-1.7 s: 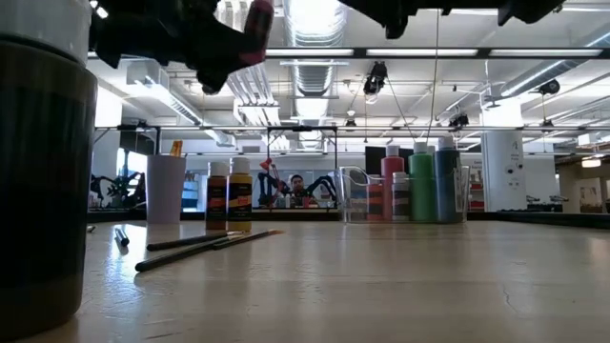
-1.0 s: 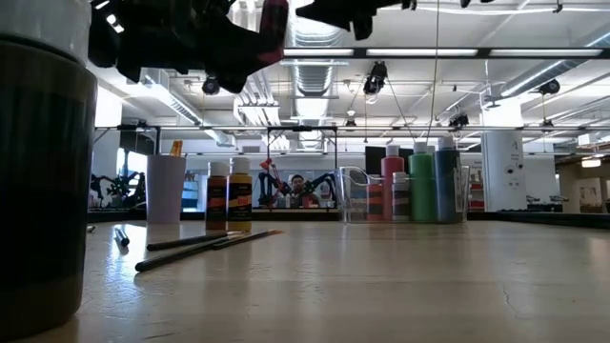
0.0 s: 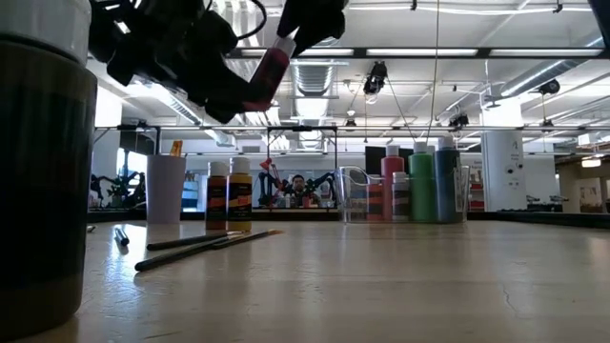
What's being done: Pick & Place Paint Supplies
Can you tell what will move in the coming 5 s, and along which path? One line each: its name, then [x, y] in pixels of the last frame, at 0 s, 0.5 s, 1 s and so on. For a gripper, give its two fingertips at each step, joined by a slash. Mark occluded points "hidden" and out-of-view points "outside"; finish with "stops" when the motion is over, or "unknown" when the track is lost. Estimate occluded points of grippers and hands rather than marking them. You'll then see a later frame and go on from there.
small magenta paint bottle: [270, 74] [274, 93] [279, 105] [282, 100] [283, 95] [283, 94] [283, 94] [283, 94] [288, 96] [329, 114] [356, 128]
robot's left gripper: [267, 101]/[262, 92] [248, 132]/[240, 122] [266, 133]/[258, 126] [268, 128]/[261, 120] [269, 120]/[261, 112] [268, 121]/[261, 112] [268, 121]/[261, 113] [268, 121]/[261, 113] [268, 122]/[260, 112] [259, 131]/[244, 114] [251, 120]/[237, 104]
robot's right gripper: [285, 32]/[293, 51] [287, 55]/[293, 73] [296, 59]/[300, 78] [296, 60]/[301, 80] [300, 65]/[303, 80] [296, 66]/[298, 77] [299, 71]/[301, 79] [300, 71]/[302, 78] [309, 76]/[310, 82] [340, 89]/[339, 93] [373, 107]/[372, 105]

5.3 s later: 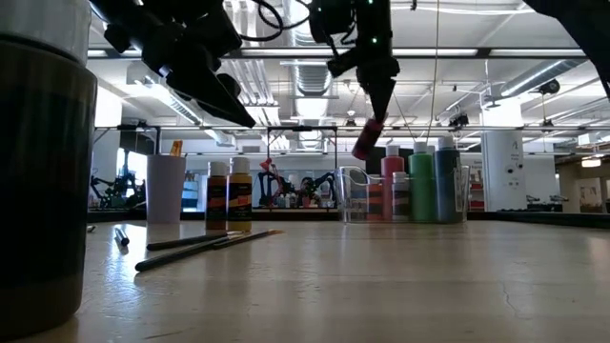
small magenta paint bottle: [369, 136] [407, 127] [409, 133] [410, 142] [417, 158] [426, 170] [426, 183] [426, 197] [421, 196] stops
robot's right gripper: [381, 119]/[381, 117] [418, 108]/[419, 108] [421, 106]/[422, 106] [416, 125]/[416, 124] [429, 139]/[428, 138] [432, 154]/[431, 152] [430, 163]/[430, 161] [438, 182]/[437, 180] [429, 177]/[428, 174] [433, 175]/[432, 173] [422, 159]/[422, 157]

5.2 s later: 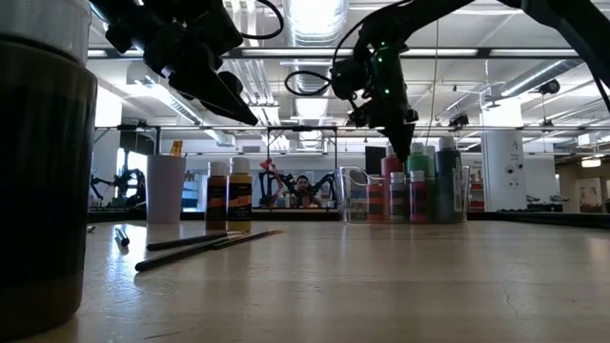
robot's left gripper: [254, 118]/[239, 104] [252, 121]/[236, 106] [252, 121]/[236, 106] [252, 121]/[237, 106] [252, 121]/[237, 106] [252, 121]/[237, 106] [252, 121]/[236, 106] [223, 130]/[213, 121] [169, 88]/[158, 70] [52, 17]/outside outside
robot's right gripper: [404, 160]/[406, 159] [391, 165]/[394, 164] [396, 174]/[396, 174] [405, 181]/[405, 181] [410, 184]/[410, 184] [410, 182]/[410, 182] [413, 154]/[413, 154] [384, 86]/[384, 86] [350, 73]/[350, 73] [346, 99]/[346, 99] [343, 103]/[343, 103]

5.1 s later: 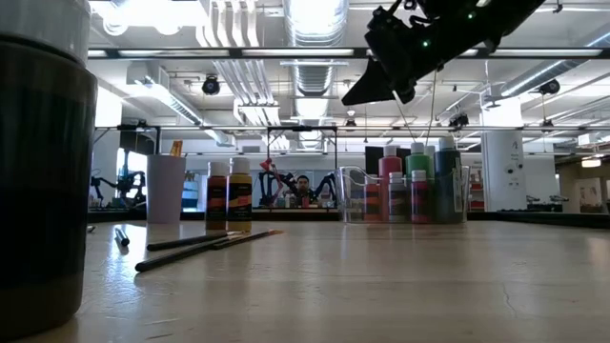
robot's left gripper: outside outside outside outside outside outside outside outside outside outside [64, 22]/[35, 3]
robot's right gripper: [343, 102]/[343, 102] [343, 102]/[343, 102] [345, 106]/[345, 106] [344, 104]/[344, 104] [344, 105]/[344, 105] [344, 105]/[344, 105] [344, 105]/[344, 105] [344, 105]/[344, 105] [344, 105]/[344, 105] [344, 105]/[344, 105] [329, 75]/[329, 75]

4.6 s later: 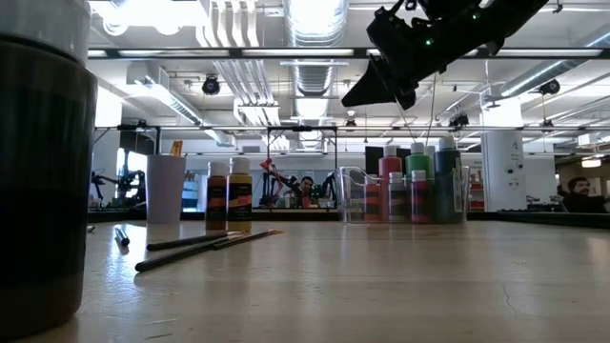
large cream paint bottle: hidden [107, 15] [152, 12] [207, 19] [240, 25] [261, 28] [271, 31] [274, 33] [282, 40] [317, 71] [348, 98]
robot's left gripper: outside [91, 17]/outside [173, 18]/[162, 3] [228, 24]/[218, 8] [250, 35]/[242, 21] [273, 41]/[266, 28] [278, 38]/[271, 25] [278, 38]/[271, 26] [278, 46]/[274, 31] [232, 36]/[232, 29] [214, 36]/[215, 29]
robot's right gripper: [343, 104]/[343, 104] [326, 64]/[326, 65] outside/[316, 10] outside/[288, 10] outside outside outside outside outside [317, 14]/[322, 19] [340, 60]/[347, 61]

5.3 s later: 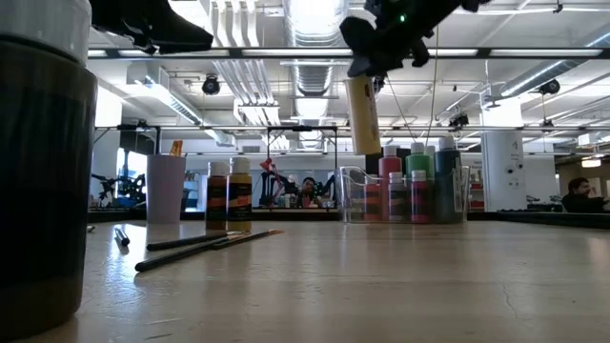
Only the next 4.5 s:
large cream paint bottle: [362, 111] [374, 136] [385, 153] [396, 171] [402, 181] stops
robot's right gripper: [351, 75]/[358, 76] [365, 98]/[373, 99] [376, 118]/[384, 118] [387, 136]/[395, 136] [391, 146]/[399, 146] [395, 151]/[402, 151] [396, 154]/[405, 154] [394, 152]/[409, 153] [397, 116]/[415, 119] [393, 55]/[402, 68]

